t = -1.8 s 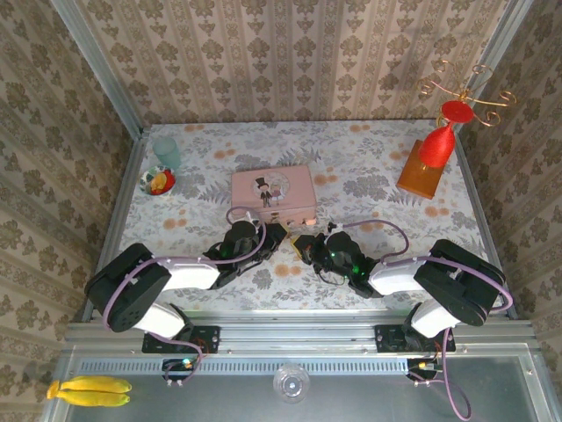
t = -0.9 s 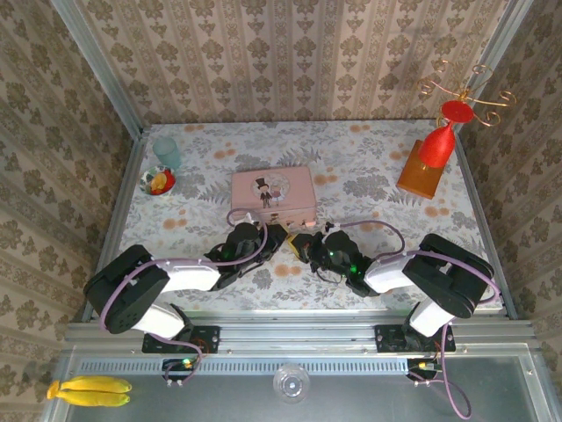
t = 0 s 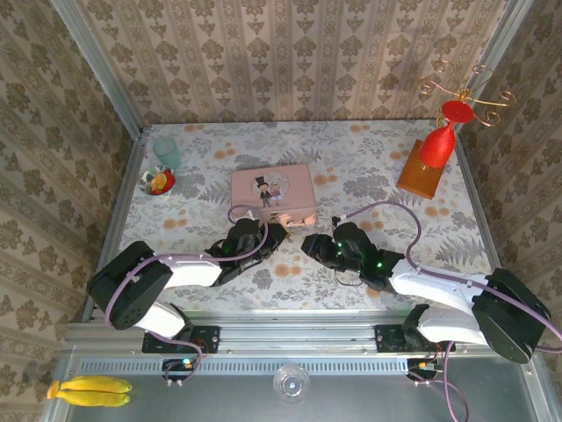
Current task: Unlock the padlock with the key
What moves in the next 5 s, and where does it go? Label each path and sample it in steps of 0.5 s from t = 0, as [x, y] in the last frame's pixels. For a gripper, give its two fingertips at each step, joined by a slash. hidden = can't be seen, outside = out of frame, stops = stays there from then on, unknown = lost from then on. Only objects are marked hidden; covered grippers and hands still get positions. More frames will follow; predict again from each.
pink tin box: [273, 196] [272, 198] [271, 202] [270, 204] [269, 204] [269, 204] [269, 203] [268, 203] [267, 206] [271, 208] [278, 208]
small brass padlock: [282, 229] [280, 230] [276, 236] [274, 238] [273, 238] [274, 236] [276, 234] [276, 233] [269, 237] [266, 242] [267, 245]
small metal key: [289, 238] [287, 240] [282, 247] [280, 249] [278, 250] [280, 247] [283, 244] [284, 242] [274, 248] [266, 254] [265, 258]
robot's left gripper: [285, 231]/[286, 229] [283, 233]/[285, 231] [280, 238]/[282, 236] [277, 241]/[279, 239] [278, 239]/[279, 238] [278, 238]/[280, 236] [280, 235]/[281, 234] [280, 235]/[281, 233] [277, 242]/[279, 241] [269, 249]/[272, 249] [268, 249]/[271, 249]
robot's right gripper: [303, 244]/[311, 249] [300, 248]/[311, 241] [285, 259]/[292, 247] [282, 251]/[287, 243] [282, 249]/[285, 244] [283, 246]/[285, 244] [284, 244]/[286, 241] [286, 242]/[286, 242] [297, 233]/[305, 229] [309, 234]/[318, 231] [309, 234]/[318, 232]

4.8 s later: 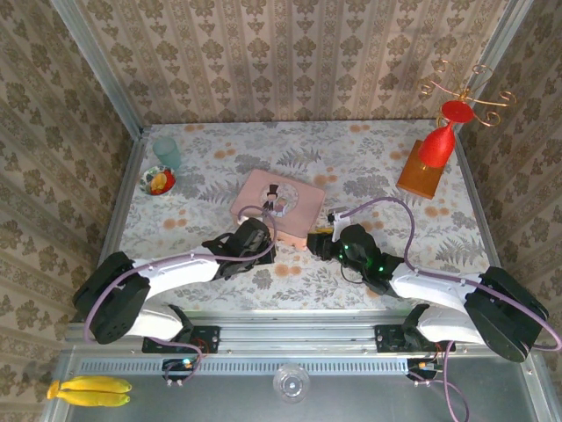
pink tin box: [278, 208] [279, 208] [279, 208] [280, 206] [289, 196] [291, 194] [291, 194] [291, 192] [291, 191] stops
small brass padlock: [267, 245] [267, 245] [266, 246] [268, 245] [280, 234] [282, 232] [282, 232] [283, 229] [283, 226] [285, 223] [290, 219]
small metal key: [265, 258] [265, 258] [264, 258] [265, 256] [274, 243] [275, 241] [275, 240] [276, 238] [276, 236] [279, 233] [284, 228]
robot's left gripper: [269, 249]/[271, 249] [268, 248]/[272, 247] [238, 238]/[253, 237] [216, 222]/[234, 218] [221, 216]/[241, 212] [228, 205]/[248, 202] [230, 201]/[250, 197] stops
robot's right gripper: [309, 234]/[318, 232] [309, 233]/[318, 231] [289, 243]/[298, 240] [272, 248]/[282, 245] [301, 222]/[312, 222] [292, 235]/[301, 238] [284, 235]/[290, 237] [284, 233]/[290, 235] [279, 227]/[286, 229] [280, 223]/[287, 226] [291, 222]/[293, 223]

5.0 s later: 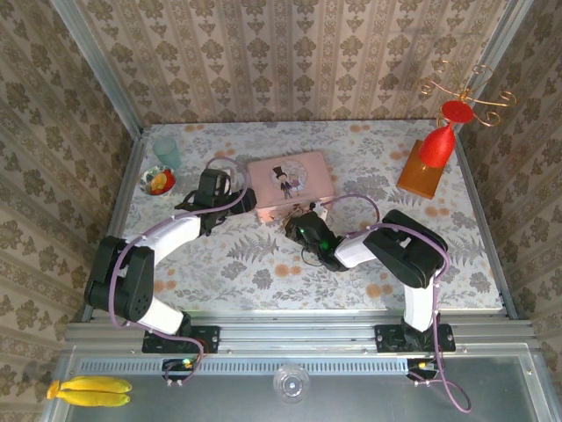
small brass padlock: [290, 219] [296, 216] [297, 216] [300, 215] [306, 210] [310, 208] [314, 208] [325, 211] [344, 208] [361, 220] [364, 219]
small metal key: [284, 228] [289, 225] [290, 225] [292, 223] [297, 218] [301, 215] [305, 215] [317, 217] [336, 215] [352, 228] [356, 228]
robot's left gripper: [233, 201]/[252, 197] [232, 203]/[251, 199] [241, 200]/[261, 197] [249, 197]/[268, 194] [249, 196]/[268, 194] [249, 196]/[267, 193] [249, 196]/[268, 193] [248, 196]/[268, 193] [236, 192]/[259, 192] [212, 220]/[236, 224] [210, 223]/[234, 229]
robot's right gripper: [291, 222]/[293, 223] [297, 222]/[298, 222] [297, 221]/[298, 221] [301, 219]/[302, 220] [305, 215]/[305, 215] [311, 213]/[311, 213] [315, 212]/[315, 213] [323, 215]/[323, 216] [343, 211]/[344, 212] [358, 225]/[359, 225] [362, 222]/[363, 222]

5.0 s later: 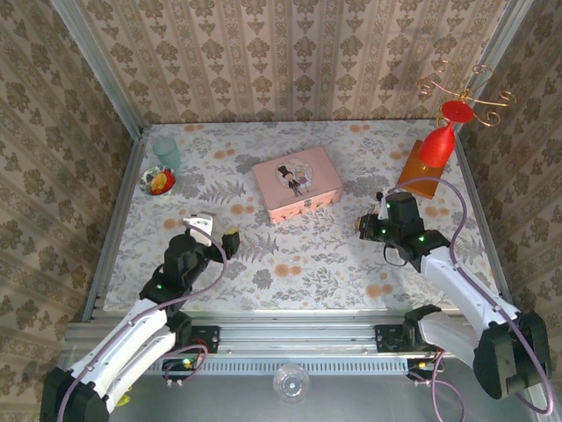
robot's left gripper: [210, 223]/[234, 229] [210, 221]/[234, 227] [213, 223]/[236, 229] [213, 223]/[236, 230] [211, 222]/[236, 229] [204, 223]/[230, 227] [191, 223]/[224, 225] [170, 213]/[205, 207] [170, 205]/[203, 205] [166, 205]/[198, 205] [162, 197]/[193, 195]
robot's right gripper: [362, 222]/[363, 222] [368, 214]/[369, 215] [368, 217]/[369, 217] [370, 218]/[371, 219] [371, 221]/[378, 224] [373, 209]/[382, 213] [361, 198]/[384, 204] [359, 216]/[386, 214] [365, 217]/[397, 207] [369, 218]/[401, 209] [370, 215]/[403, 208]

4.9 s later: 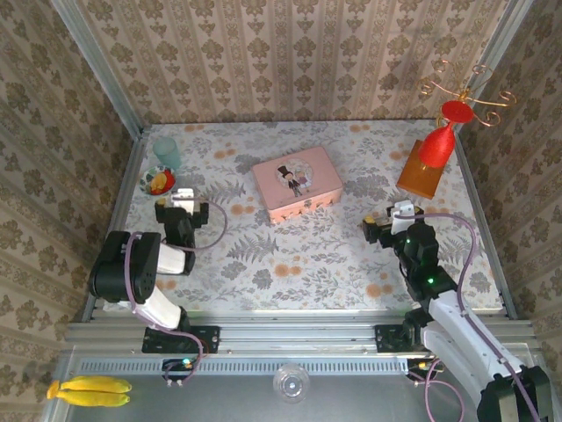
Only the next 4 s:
robot's right gripper: [370, 215]/[403, 208] [372, 209]/[405, 204] [374, 205]/[405, 201] [373, 199]/[403, 198] stops

